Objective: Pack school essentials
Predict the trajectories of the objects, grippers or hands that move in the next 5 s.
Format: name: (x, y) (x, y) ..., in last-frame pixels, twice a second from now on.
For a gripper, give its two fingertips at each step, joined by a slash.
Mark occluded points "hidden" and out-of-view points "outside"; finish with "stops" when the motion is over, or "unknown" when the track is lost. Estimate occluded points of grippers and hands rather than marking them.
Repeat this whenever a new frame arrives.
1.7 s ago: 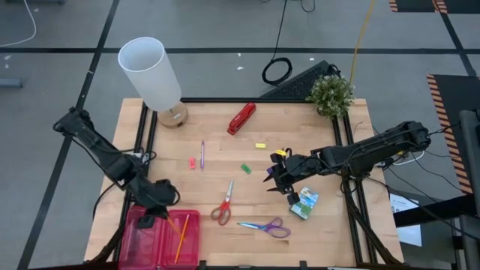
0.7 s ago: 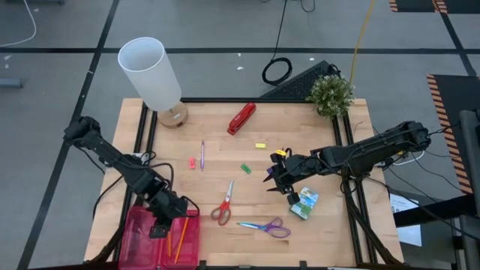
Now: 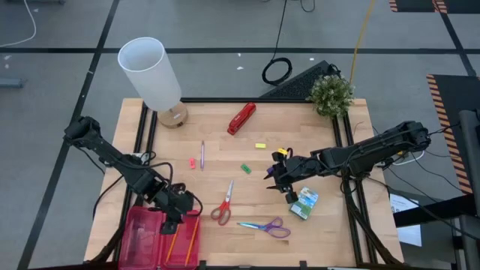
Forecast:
dark grey pencil: (284, 164) (284, 164) (284, 164) hidden (284, 164) (285, 164) (288, 160) (287, 159) (280, 164) (272, 173) (271, 179)
orange pen: hidden hidden (294, 171) hidden (294, 171) (295, 170) (302, 166) stops
robot's left gripper: (187, 212)/(185, 222) (206, 193)/(207, 204) (212, 194)/(213, 204) (217, 195)/(219, 205) (218, 196)/(219, 206) (218, 196)/(219, 206) (218, 196)/(219, 206) (219, 192)/(221, 202) (221, 190)/(223, 200) (224, 186)/(226, 196) (225, 187)/(227, 197)
robot's right gripper: (267, 187)/(264, 179) (268, 190)/(267, 180) (274, 182)/(275, 171) (279, 162)/(284, 155) (280, 161)/(287, 155) (283, 159)/(286, 155) (283, 153)/(283, 153) (279, 151)/(279, 151) (274, 159)/(274, 159) (265, 169)/(265, 169) (262, 170)/(262, 170)

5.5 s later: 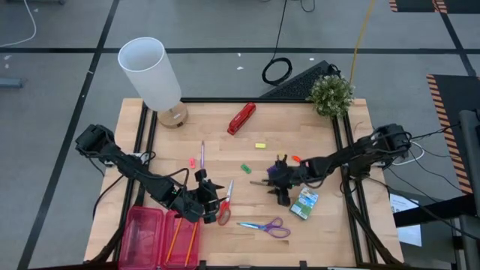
dark grey pencil: (269, 184) (267, 184) (264, 184) (262, 186) (259, 196) (260, 195) (261, 192) (260, 191) (257, 192) (225, 204) (193, 215)
robot's left gripper: (225, 187)/(227, 197) (225, 187)/(227, 197) (225, 187)/(227, 197) (231, 188)/(233, 199) (239, 185)/(241, 199) (250, 184)/(250, 201) (250, 192)/(250, 197) (250, 191)/(250, 199) (249, 195)/(249, 197) (227, 202)/(226, 203) (194, 215)/(194, 216)
robot's right gripper: (267, 192)/(267, 185) (271, 190)/(270, 181) (268, 184)/(268, 183) (259, 186)/(259, 185) (253, 196)/(253, 195) (254, 196)/(253, 195) (253, 191)/(253, 190) (252, 190)/(252, 189) (252, 191)/(252, 189) (265, 192)/(263, 179) (267, 182)/(267, 170)

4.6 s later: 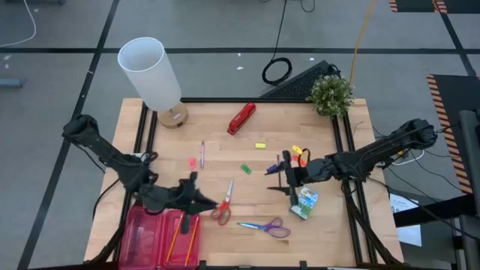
dark grey pencil: (217, 207) (187, 218) (184, 232) (185, 240) stops
robot's left gripper: (217, 205)/(217, 207) (191, 214)/(191, 215) (192, 226)/(192, 228) (190, 225)/(192, 232) (199, 213)/(201, 220) (205, 197)/(208, 205) (208, 192)/(211, 200) (209, 191)/(212, 199) (209, 191)/(212, 199) (209, 191)/(212, 199) (213, 188)/(216, 198)
robot's right gripper: (267, 187)/(265, 175) (267, 182)/(267, 170) (268, 182)/(267, 170) (267, 179)/(268, 167) (270, 167)/(277, 158) (279, 172)/(287, 165) (279, 177)/(286, 170) (283, 173)/(288, 169) (289, 171)/(290, 170) (286, 168)/(286, 168) (270, 177)/(270, 177)

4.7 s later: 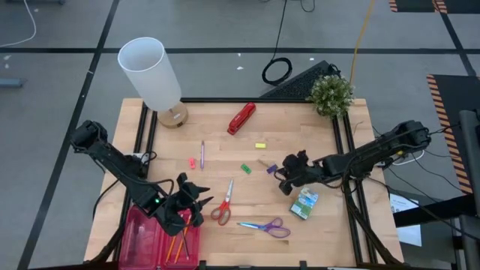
dark grey pencil: (274, 170) (271, 175) (267, 181) (265, 187) (264, 187) (265, 188) (265, 187) (267, 187) stops
robot's left gripper: (211, 189)/(214, 196) (213, 185)/(218, 197) (214, 184)/(218, 196) (214, 185)/(219, 196) (214, 185)/(219, 196) (216, 186)/(220, 198) stops
robot's right gripper: (278, 171)/(278, 171) (271, 184)/(272, 184) (268, 189)/(268, 181) (266, 188)/(266, 184) (265, 186)/(265, 186) (264, 187)/(264, 187) (265, 187)/(265, 187) (267, 188)/(267, 186) (271, 189)/(271, 182) (275, 183)/(275, 182) (272, 185)/(272, 184)

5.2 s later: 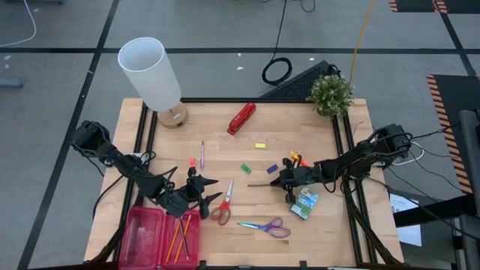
dark grey pencil: (267, 184) (263, 192) (259, 199) (258, 201) (258, 201) (258, 201) (257, 200) (254, 199) (252, 198) stops
robot's left gripper: (219, 182)/(223, 193) (222, 184)/(225, 196) (234, 188)/(236, 199) (234, 189)/(236, 200) (234, 191)/(235, 202) (233, 191)/(235, 202) (233, 195)/(234, 207) (236, 194)/(238, 205) (236, 194)/(238, 205) (237, 196)/(238, 200) (237, 198)/(238, 199)
robot's right gripper: (270, 185)/(270, 184) (266, 187)/(266, 187) (266, 188)/(266, 188) (255, 205)/(254, 197) (254, 202)/(254, 199) (253, 202)/(253, 201) (252, 202)/(252, 201) (248, 200)/(248, 199) (246, 198)/(246, 198) stops

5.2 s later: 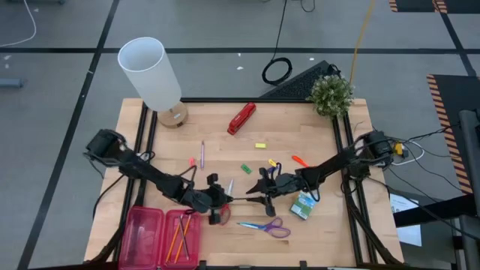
dark grey pencil: (245, 199) (200, 210) (171, 223) (179, 241) (194, 238) stops
orange pen: (305, 165) (305, 165) (305, 165) (305, 165) (305, 165) (305, 165) (305, 165) (305, 166) (303, 169) (301, 171) (298, 172)
robot's left gripper: (232, 199)/(232, 200) (189, 210)/(189, 211) (158, 222)/(158, 223) (160, 223)/(158, 226) (169, 217)/(168, 220) (194, 194)/(195, 198) (201, 197)/(202, 201) (204, 201)/(204, 205) (209, 202)/(209, 206) stops
robot's right gripper: (246, 200)/(246, 194) (262, 203)/(260, 193) (264, 198)/(263, 189) (264, 198)/(263, 189) (263, 198)/(263, 190) (266, 181)/(268, 173) (289, 171)/(292, 163) (302, 171)/(306, 161) (308, 173)/(310, 169) (302, 172)/(303, 171) (300, 172)/(300, 171)

